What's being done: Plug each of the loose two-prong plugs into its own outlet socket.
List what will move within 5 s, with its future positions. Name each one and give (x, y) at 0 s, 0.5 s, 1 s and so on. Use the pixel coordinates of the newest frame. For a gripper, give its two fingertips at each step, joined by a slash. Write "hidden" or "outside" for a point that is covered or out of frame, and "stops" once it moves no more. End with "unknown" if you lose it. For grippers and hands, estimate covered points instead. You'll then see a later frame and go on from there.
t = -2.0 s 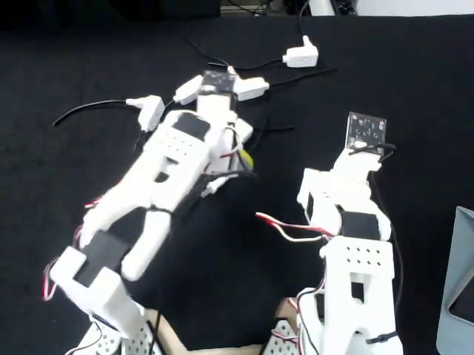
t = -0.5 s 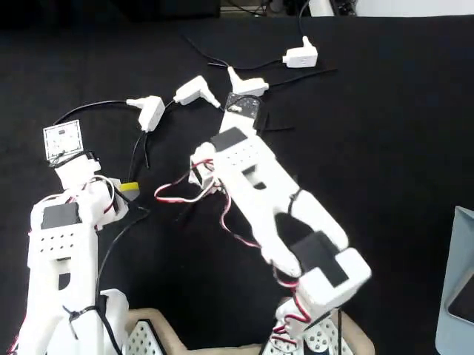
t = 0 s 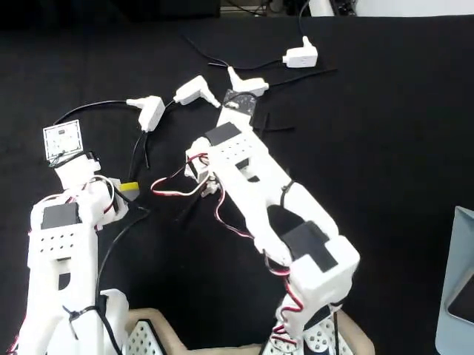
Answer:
white two-prong plug with black cord: (216, 184) (216, 184) hidden hidden hidden hidden (206, 190) (221, 183) (236, 177) (258, 165) (280, 154)
left gripper: (104, 181)/(138, 185) (104, 181)/(138, 185) (104, 181)/(138, 184) (104, 181)/(138, 184) (107, 178)/(142, 181) (121, 165)/(163, 169) (133, 156)/(180, 160) (129, 160)/(179, 164) (126, 164)/(178, 168) (154, 161)/(190, 165) (183, 158)/(203, 162)
right gripper: (210, 180)/(224, 185) (212, 180)/(224, 186) (217, 170)/(229, 174) (221, 160)/(234, 163) (222, 156)/(235, 157) (206, 179)/(220, 174) (197, 195)/(211, 187) (211, 188)/(227, 180) (226, 180)/(243, 174) (248, 168)/(265, 162) (271, 156)/(286, 151)

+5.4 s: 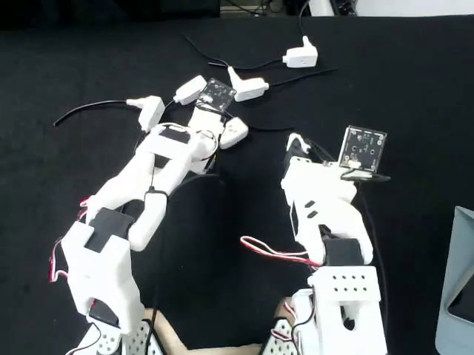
white outlet socket with black cord: (232, 134) (215, 157) (198, 179) (181, 202) (185, 205) hidden hidden (166, 188) (163, 186) (163, 186) (158, 187)
left gripper: (205, 155)/(213, 159) (188, 177)/(205, 182) (171, 198)/(197, 206) (153, 219)/(189, 229) (170, 215)/(206, 225) (174, 211)/(209, 221) (165, 192)/(196, 200) (154, 175)/(183, 179) (138, 161)/(166, 163) (133, 176)/(159, 180) (140, 178)/(166, 182)

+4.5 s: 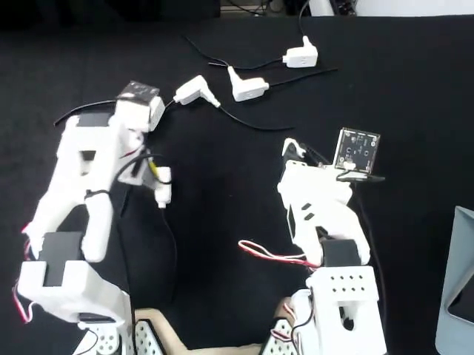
white outlet socket with black cord: (163, 186) (158, 187) (158, 189) (167, 195) (184, 210) (179, 207) stops
white two-prong plug with black cord: (293, 148) (293, 148) (293, 148) (293, 148) (293, 148) (267, 163) (252, 170) hidden hidden hidden hidden
left gripper: (133, 176)/(159, 180) (140, 178)/(166, 182) (149, 182)/(173, 187) (161, 192)/(181, 199) (178, 207)/(198, 216) (149, 198)/(173, 208) (105, 203)/(134, 206) (91, 217)/(120, 216) (92, 220)/(121, 219) stops
right gripper: (285, 150)/(300, 146) (285, 150)/(300, 146) (285, 150)/(300, 146) (285, 150)/(300, 146) (285, 150)/(300, 146) (259, 166)/(275, 161) (230, 177)/(245, 170) (196, 186)/(208, 177) (186, 195)/(198, 185) (183, 198)/(195, 188) (184, 200)/(196, 190)

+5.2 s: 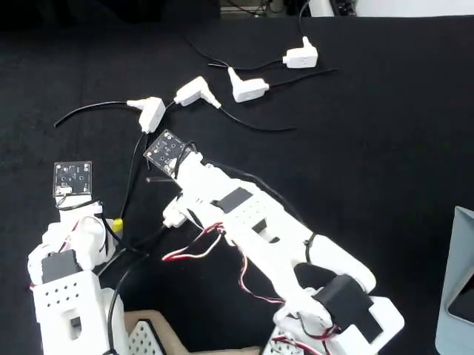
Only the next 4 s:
white outlet socket with black cord: (181, 209) (194, 169) (208, 129) (210, 121) stops
left gripper: (93, 222)/(122, 221) (93, 222)/(122, 221) (93, 222)/(122, 221) (93, 222)/(122, 221) (91, 228)/(109, 229) (99, 231)/(113, 233) (113, 231)/(124, 234) (114, 238)/(125, 241) (115, 244)/(125, 247)
right gripper: (184, 201)/(196, 192) (197, 161)/(209, 152) (210, 121)/(223, 113) (218, 118)/(235, 107) (238, 179)/(254, 170) (245, 202)/(258, 195) (250, 218)/(260, 213) (265, 242)/(274, 238) (265, 242)/(274, 238)

